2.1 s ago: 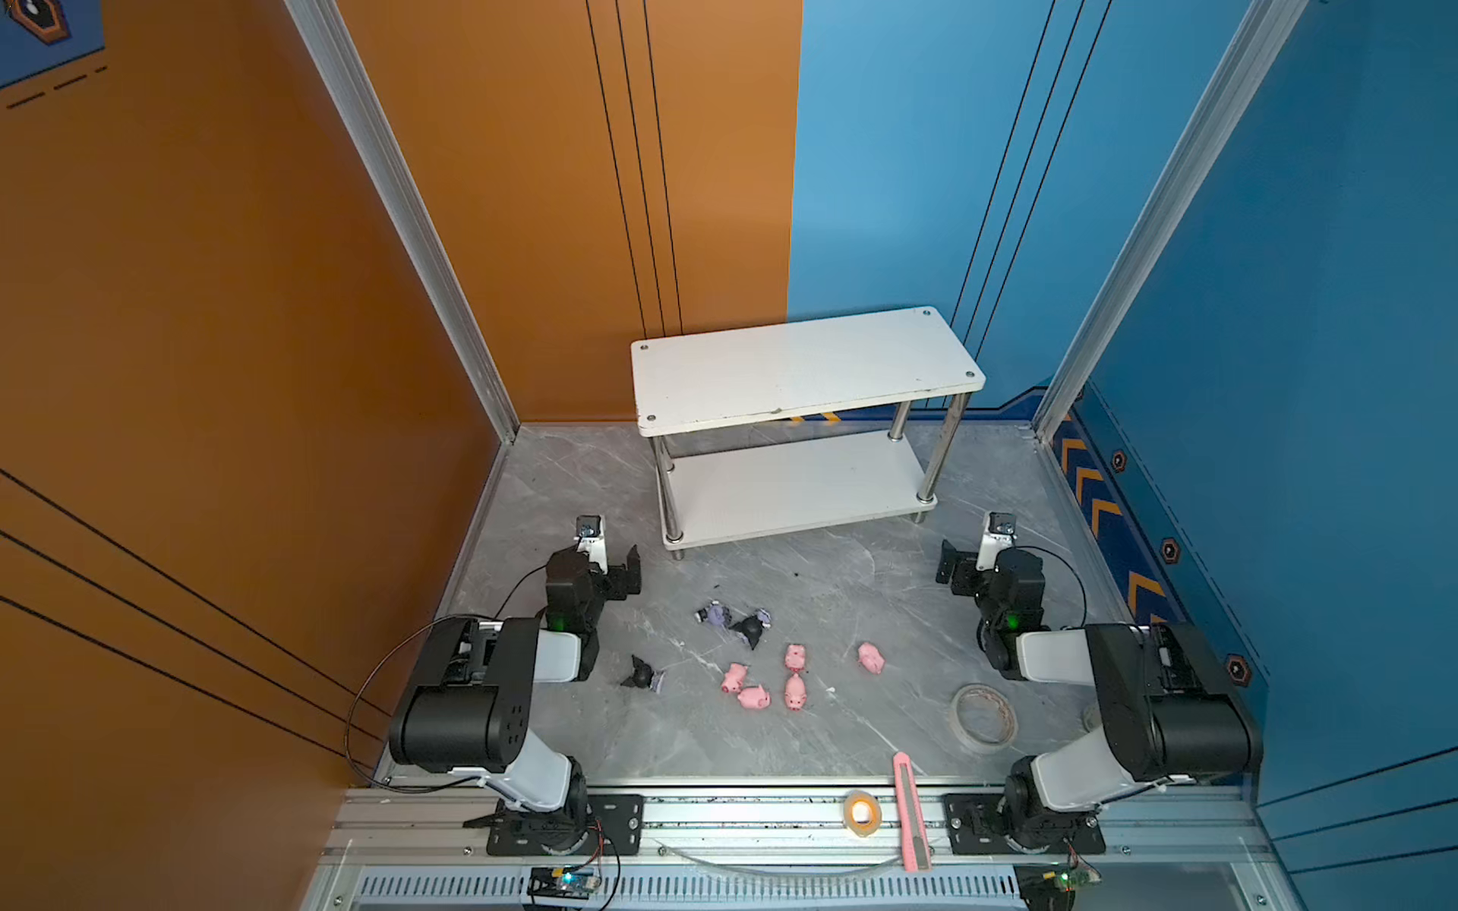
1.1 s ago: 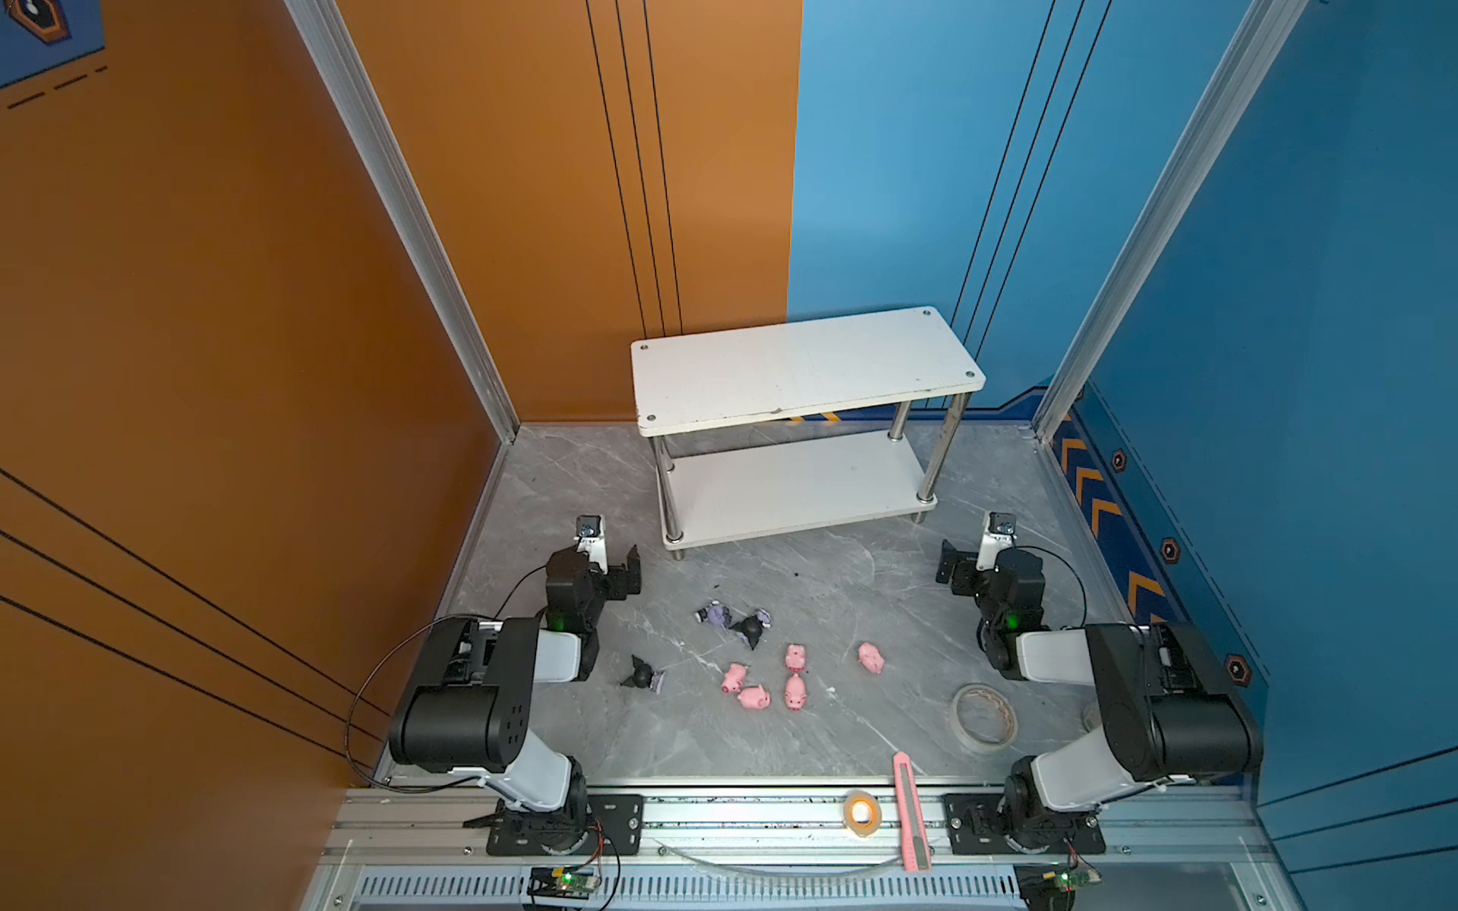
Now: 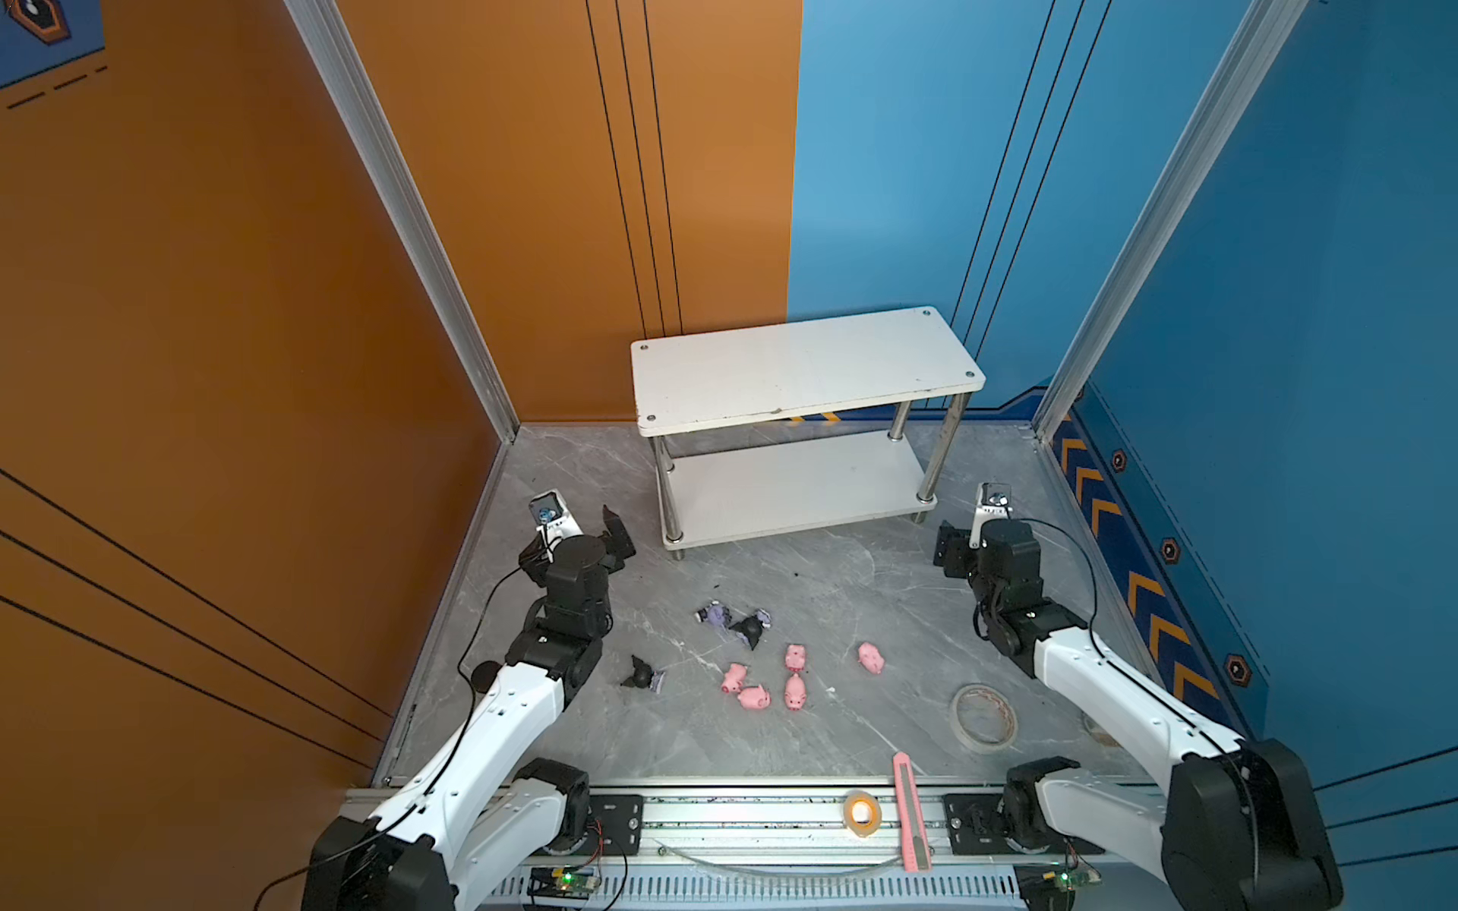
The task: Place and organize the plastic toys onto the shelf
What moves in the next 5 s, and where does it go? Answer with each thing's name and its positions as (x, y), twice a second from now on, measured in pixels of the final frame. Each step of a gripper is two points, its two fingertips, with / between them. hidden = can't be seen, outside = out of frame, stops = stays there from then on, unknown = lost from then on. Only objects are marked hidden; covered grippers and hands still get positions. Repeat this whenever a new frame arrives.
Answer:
white two-tier shelf: (804, 426) (804, 426) (804, 420) (813, 424) (825, 429) (832, 431) (833, 425) stops
robot's left gripper: (547, 533)/(607, 510) (615, 546)/(670, 539) (647, 515)/(694, 515) (663, 482)/(686, 482) (659, 468)/(667, 467) (678, 458)/(686, 458) (674, 455)/(685, 455) (653, 474)/(689, 471) (632, 557)/(664, 554) (614, 575)/(664, 567) (619, 581)/(670, 575)
robot's right gripper: (944, 525)/(996, 529) (930, 478)/(963, 475) (937, 434)/(953, 432) (943, 435)/(945, 435) (954, 475)/(957, 475) (975, 476)/(978, 476) (972, 454)/(975, 455) (978, 472)/(1017, 481) (841, 580)/(859, 573) (735, 644)/(762, 613) (722, 641)/(745, 616)

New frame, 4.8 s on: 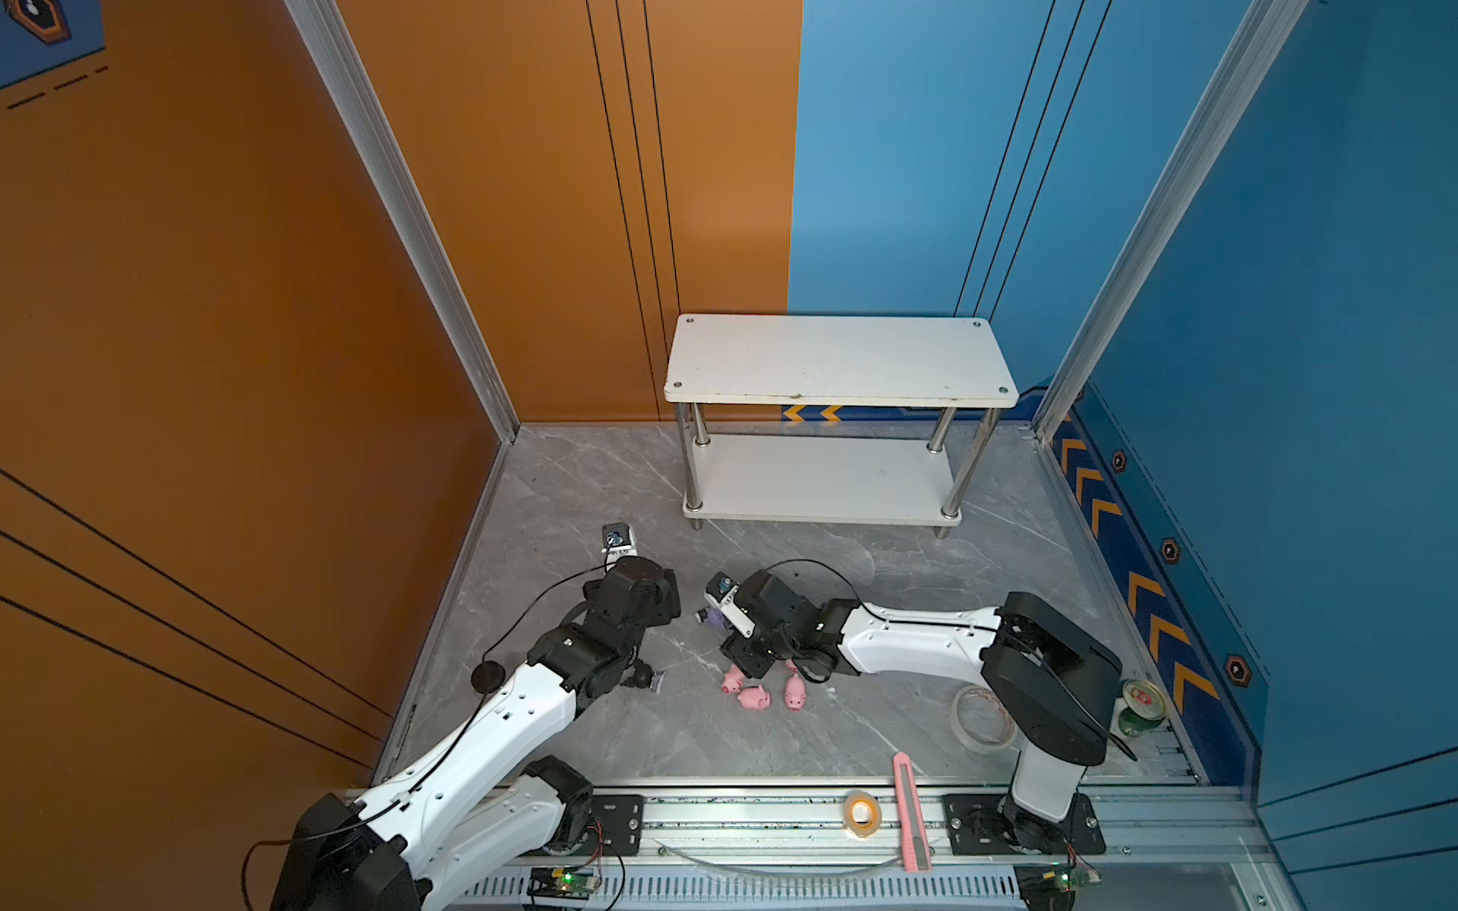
black and white toy figure: hidden hidden hidden (757, 624) (758, 622) (770, 612) (795, 601) (802, 609) (801, 615) stops
robot's left gripper: (618, 581)/(668, 574) (622, 574)/(672, 568) (627, 573)/(677, 566) (628, 574)/(678, 567) (627, 574)/(677, 567) (627, 574)/(677, 567) (627, 574)/(677, 567) (635, 573)/(681, 567) (661, 571)/(705, 568) stops
robot's right gripper: (724, 650)/(746, 624) (725, 632)/(749, 609) (740, 642)/(769, 613) (766, 617)/(771, 614) (768, 608)/(769, 607) (780, 600)/(780, 599) (799, 592)/(800, 591) (811, 580)/(812, 580) (792, 604)/(827, 602) (775, 611)/(814, 610) (773, 620)/(813, 610)

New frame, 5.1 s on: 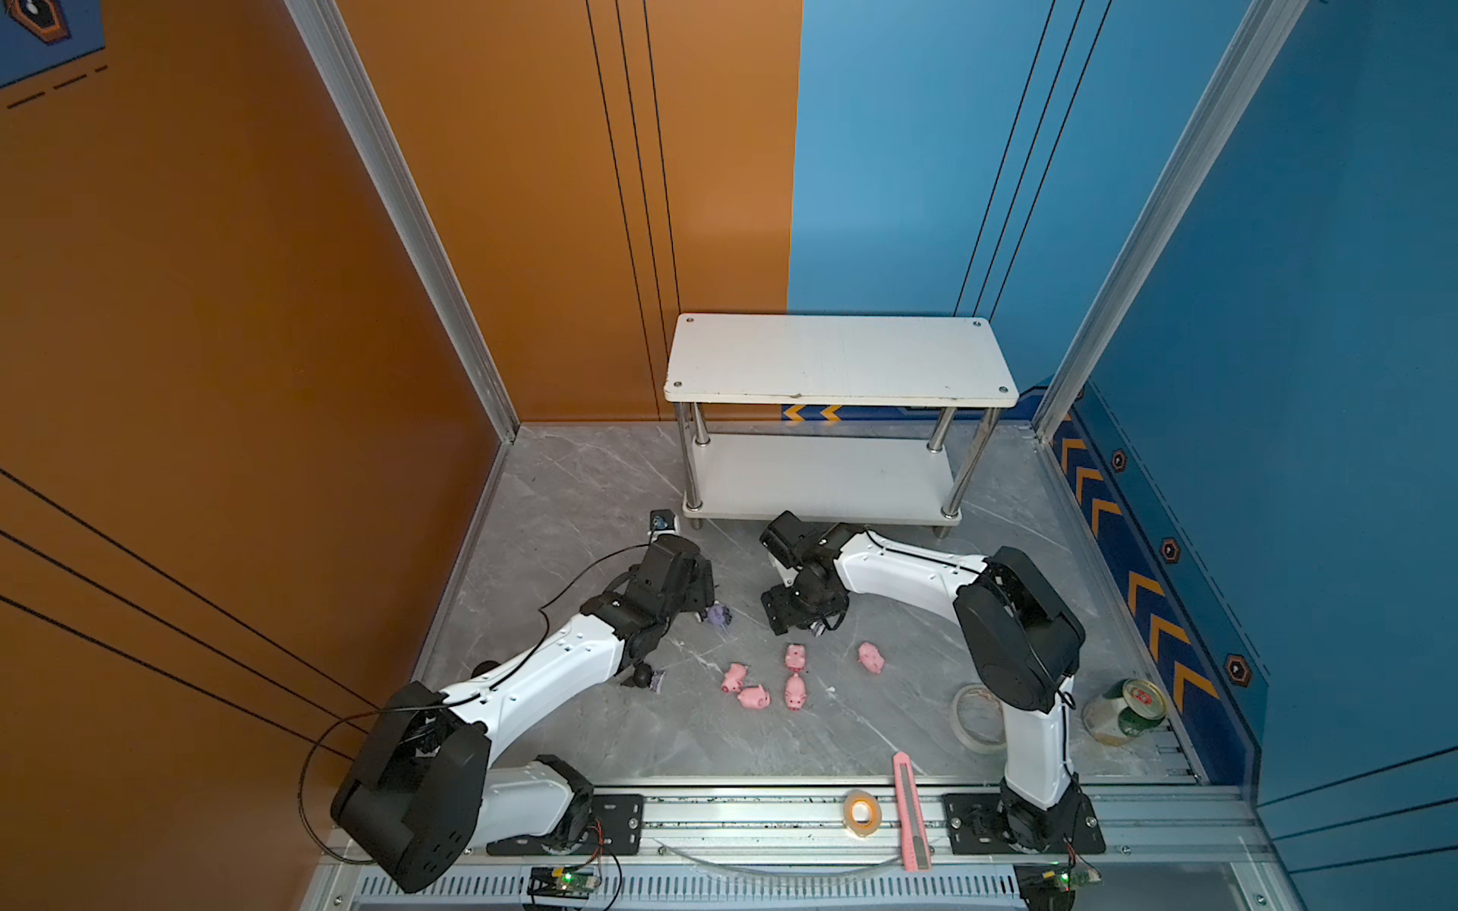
black and white toy figure: (806, 622) (806, 622) (806, 618) (806, 613) (811, 577) (818, 533) (823, 532) (832, 530) stops
robot's left gripper: (663, 572)/(707, 570) (663, 572)/(707, 570) (663, 572)/(707, 570) (663, 572)/(707, 570) (671, 557)/(718, 555) (774, 551)/(826, 572) (816, 547)/(837, 558) (826, 546)/(837, 552) (834, 542)/(844, 548) (812, 532)/(823, 538) (791, 512)/(803, 516)
robot's right gripper: (773, 626)/(813, 612) (779, 628)/(811, 608) (780, 630)/(810, 607) (784, 623)/(805, 606) (787, 569)/(811, 560) (792, 511)/(813, 514) (801, 510)/(819, 516) (807, 510)/(825, 517) (819, 506)/(837, 513) (829, 501)/(847, 509) (839, 506)/(862, 508)

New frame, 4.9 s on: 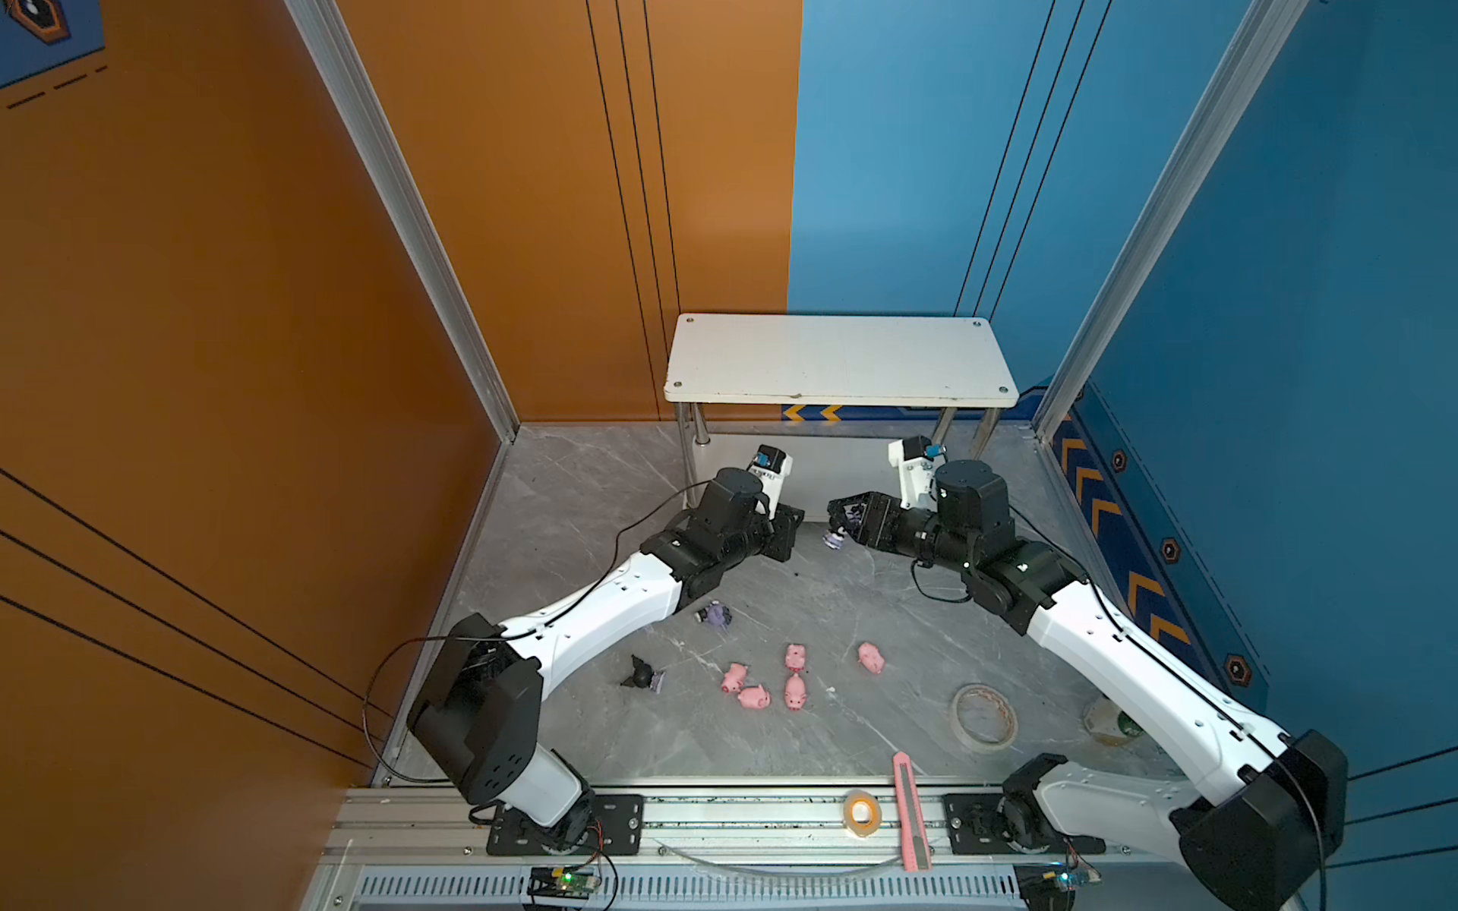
black and white toy figure: (838, 528) hidden hidden hidden hidden hidden hidden hidden (902, 487) stops
robot's left gripper: (791, 511)/(804, 515) (772, 529)/(785, 533) (752, 539)/(765, 542) (750, 543)/(763, 545) (750, 545)/(763, 548) (749, 544)/(762, 547) (749, 544)/(762, 547) (749, 544)/(762, 547) (749, 544)/(762, 546) (734, 552)/(752, 555) (691, 578)/(704, 578)
robot's right gripper: (831, 507)/(850, 512) (873, 510)/(900, 508) (879, 478)/(905, 477) (879, 470)/(904, 469) (888, 469)/(913, 470) (889, 474)/(914, 476) (889, 476)/(913, 478) (887, 478)/(915, 481) (885, 479)/(921, 483) (882, 505)/(923, 509) (913, 530)/(914, 531)

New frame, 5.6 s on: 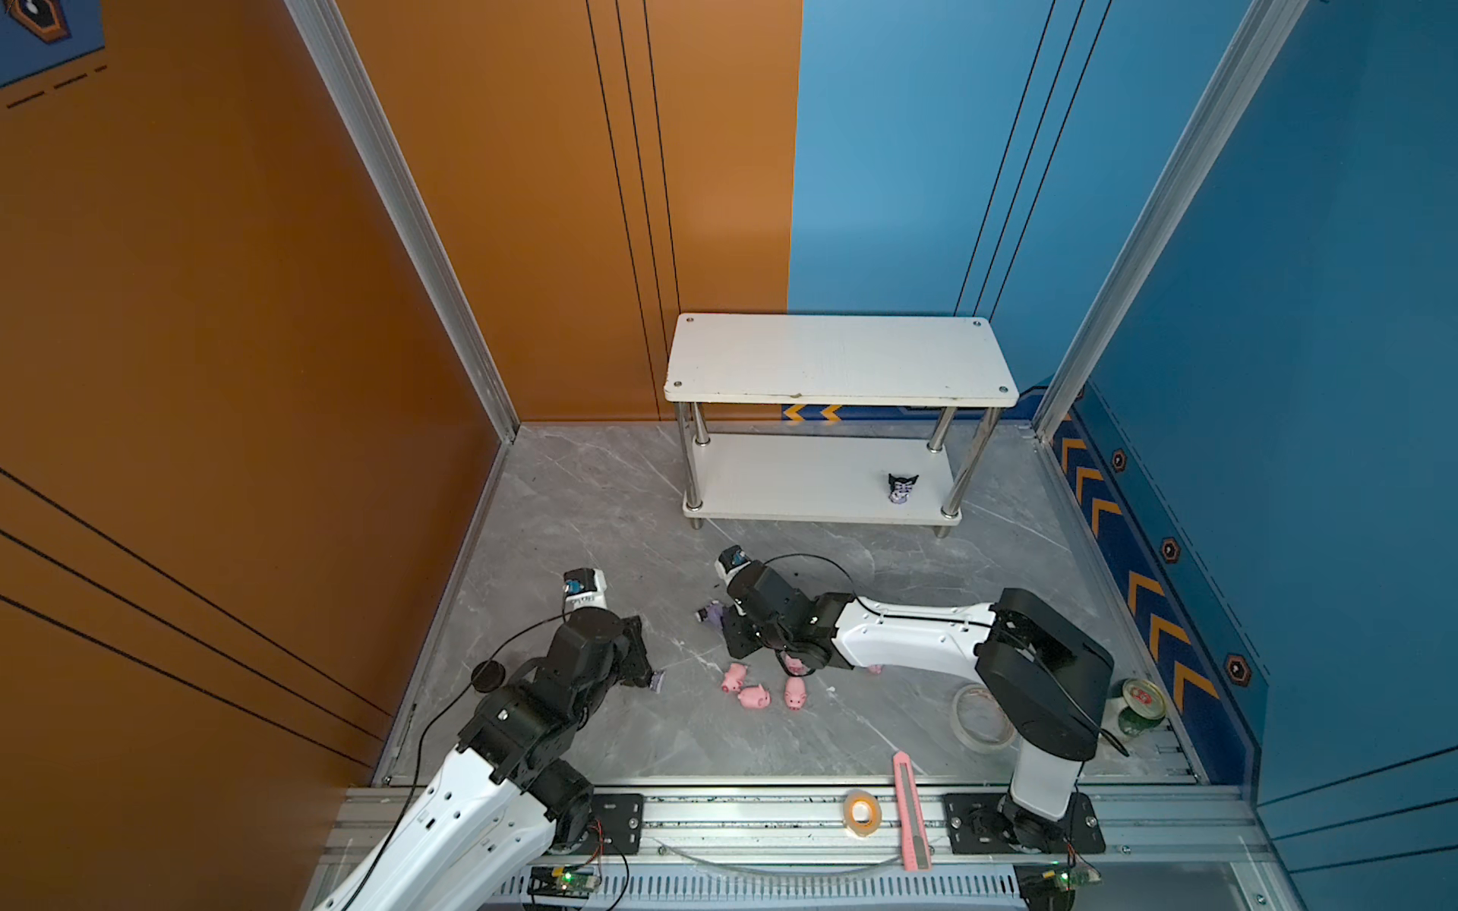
purple toy figure: (715, 615) hidden hidden hidden (781, 629) (785, 630) (788, 629) (788, 625) (788, 622) hidden hidden
robot's left gripper: (621, 625)/(640, 621) (597, 645)/(616, 639) (609, 630)/(628, 624) (648, 601)/(660, 598) (689, 604)/(701, 602) (752, 591)/(758, 591) (784, 597)/(788, 598) (782, 607)/(784, 607) (737, 619)/(738, 619) (713, 617)/(730, 616) (744, 622)/(778, 625)
robot's right gripper: (728, 619)/(729, 619) (694, 615)/(695, 615) (707, 624)/(708, 623) (726, 649)/(727, 649) (775, 621)/(776, 621) (815, 630)/(816, 629) (810, 632)/(811, 632) (802, 637)/(803, 637) (772, 609)/(773, 609) (756, 609)/(756, 609) (826, 589)/(827, 589)

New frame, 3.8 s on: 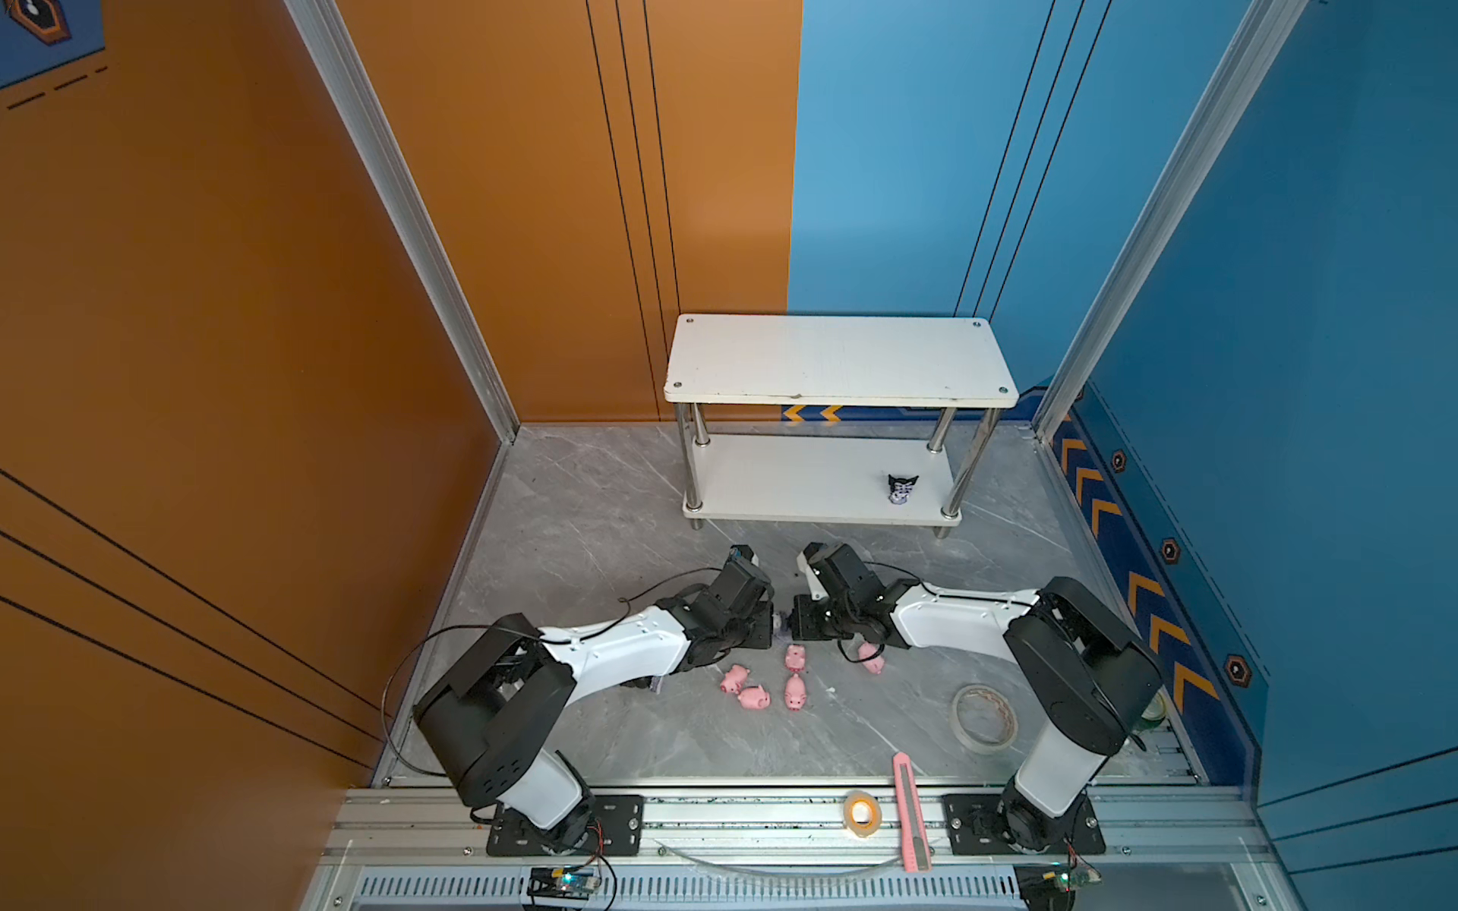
purple toy figure: (788, 622) hidden hidden hidden hidden hidden (731, 560) (731, 560) hidden hidden hidden
robot's left gripper: (761, 619)/(762, 619) (706, 624)/(713, 623) (739, 619)/(769, 621) (747, 622)/(780, 625) (762, 622)/(772, 623) (761, 614)/(767, 614) (670, 594)/(685, 591) (673, 604)/(720, 597) (714, 571)/(745, 572) (732, 565)/(750, 566) (757, 574)/(771, 579)
robot's right gripper: (789, 623)/(790, 623) (736, 612)/(737, 612) (817, 584)/(818, 584) (828, 591)/(829, 591) (831, 594)/(832, 594) (804, 599)/(806, 599) (757, 601)/(776, 594) (764, 584)/(784, 577) (803, 573)/(825, 568) (816, 569)/(838, 566) (808, 577)/(833, 577)

